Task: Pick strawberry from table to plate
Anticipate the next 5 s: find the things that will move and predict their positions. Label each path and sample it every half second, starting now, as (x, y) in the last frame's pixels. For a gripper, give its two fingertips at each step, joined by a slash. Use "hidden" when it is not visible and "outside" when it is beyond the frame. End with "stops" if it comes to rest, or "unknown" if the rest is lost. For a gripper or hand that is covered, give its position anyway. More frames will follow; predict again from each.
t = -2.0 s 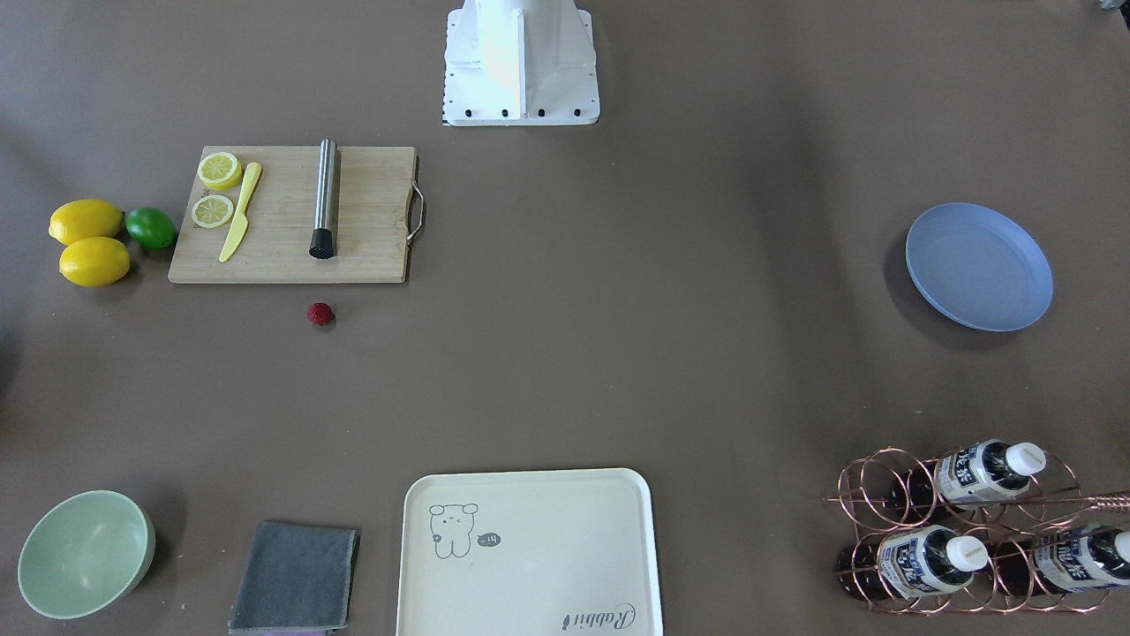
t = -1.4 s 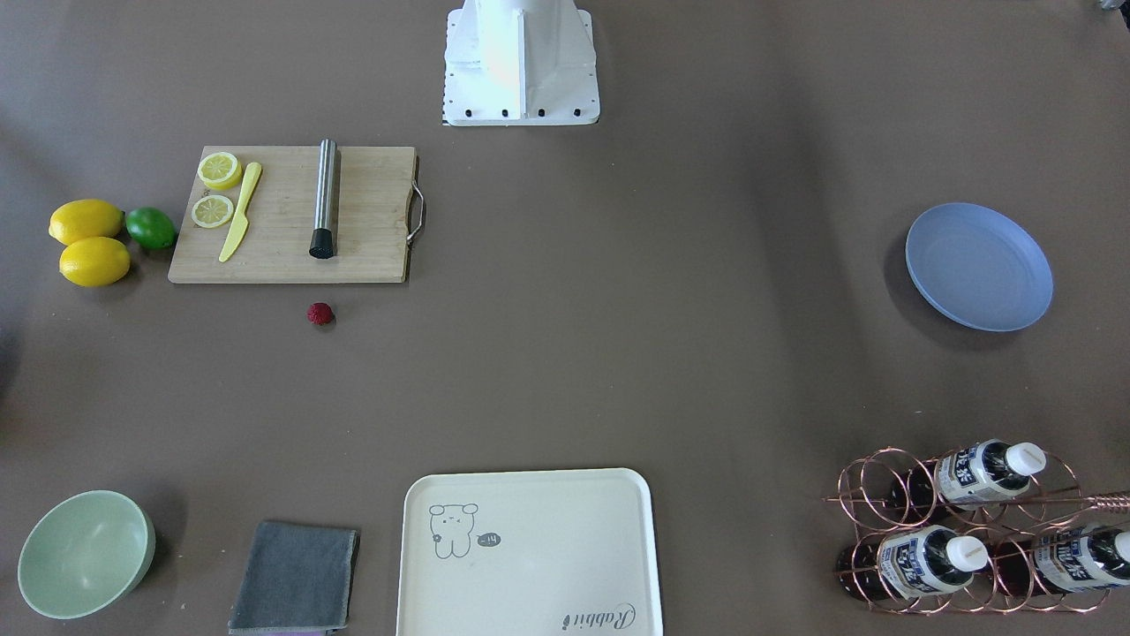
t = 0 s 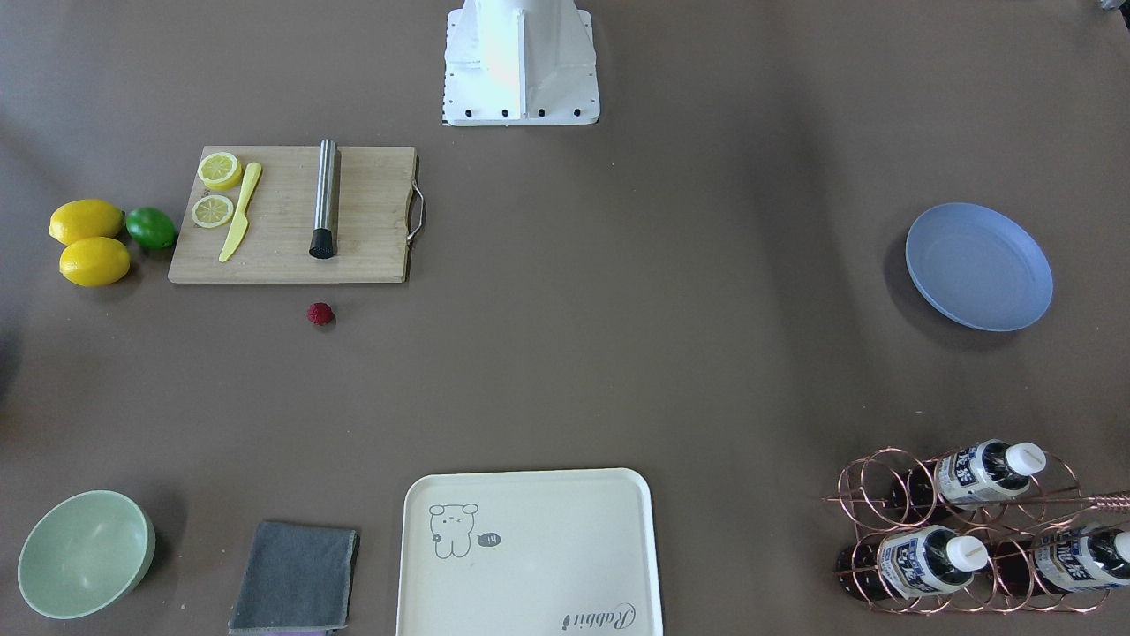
blue plate: (978, 267) (978, 267) (978, 267) (978, 267) (978, 267) (978, 267) (978, 267) (976, 269) (967, 278) (905, 283) (789, 283)
robot's left gripper: outside outside outside outside/(1128, 214) (1122, 255)/(1064, 248) (1087, 272)/(1035, 265) (1077, 276)/(1035, 270) (1068, 284)/(1034, 279) (1043, 290)/(1039, 289) (999, 289)/(997, 288) (861, 280)/(859, 280)
robot's right gripper: outside outside outside outside outside outside outside outside outside outside (23, 268)/outside

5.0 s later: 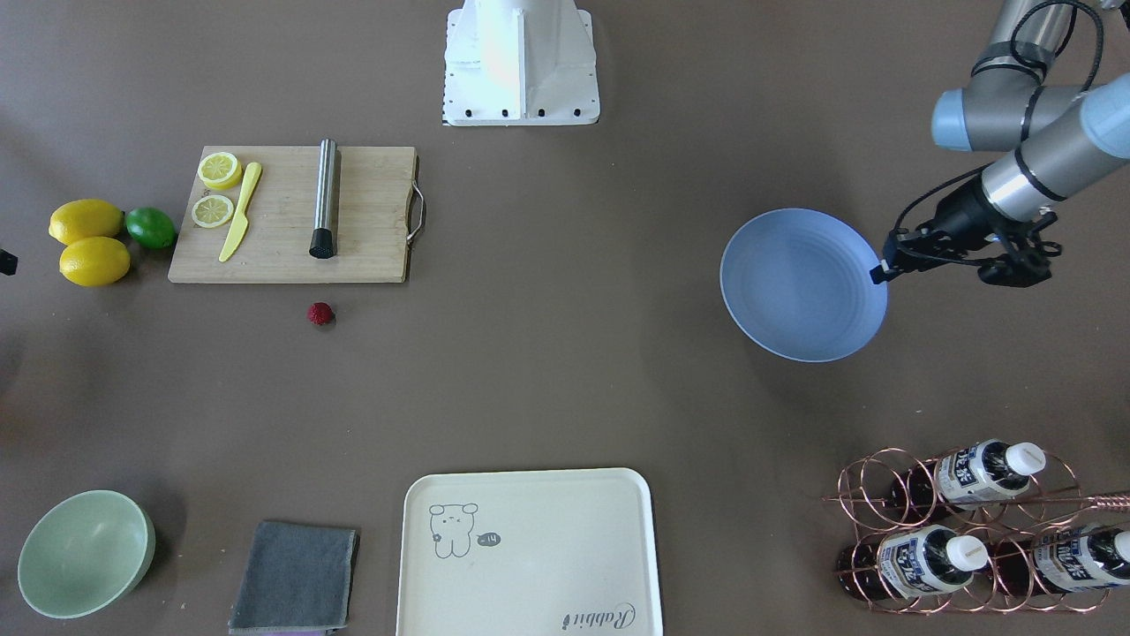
blue plate: (803, 284) (651, 268) (539, 253) (522, 244) (507, 235) stops
red strawberry: (320, 314) (320, 314) (320, 314) (320, 314) (321, 313) (370, 287) (419, 261) (468, 235) (483, 229) (497, 224) (510, 220)
robot's left gripper: (879, 280)/(877, 280) (694, 267)/(692, 267) (600, 234)/(598, 234) (579, 221)/(576, 221) (593, 216)/(557, 216) (595, 215)/(555, 216) (630, 235)/(588, 237) (768, 281)/(721, 282) (857, 291)/(808, 290) (868, 283)/(818, 282) (873, 279)/(823, 278)
robot's right gripper: (6, 266)/outside (209, 284)/(142, 295) (309, 285)/(246, 294) (345, 300)/(284, 307) (348, 314)/(292, 319) (339, 316)/(317, 318) (381, 295)/(358, 299) (480, 244)/(459, 246) (518, 223)/(498, 224) (522, 225)/(502, 226) (529, 225)/(476, 228)

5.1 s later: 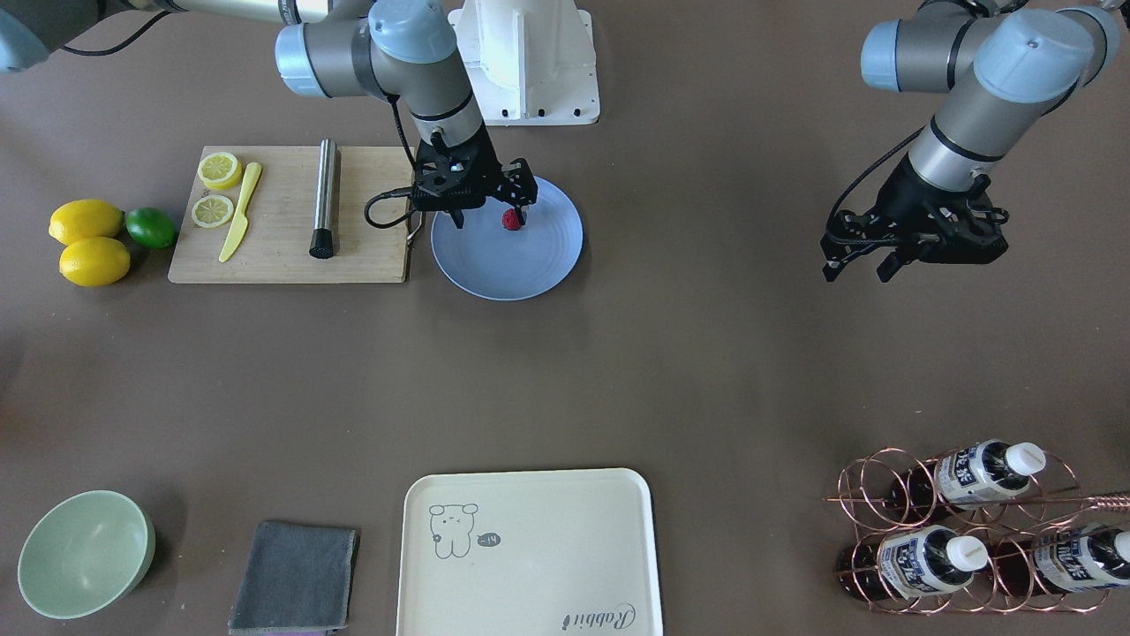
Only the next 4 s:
robot's left gripper: (879, 277)/(829, 276) (986, 264)/(935, 259) (1107, 238)/(1051, 231) outside/(1092, 201) outside/(1111, 203) outside/(1116, 206) outside/(1125, 205) stops
robot's right gripper: (521, 225)/(463, 228) (318, 265)/(248, 272) outside outside outside outside outside outside outside

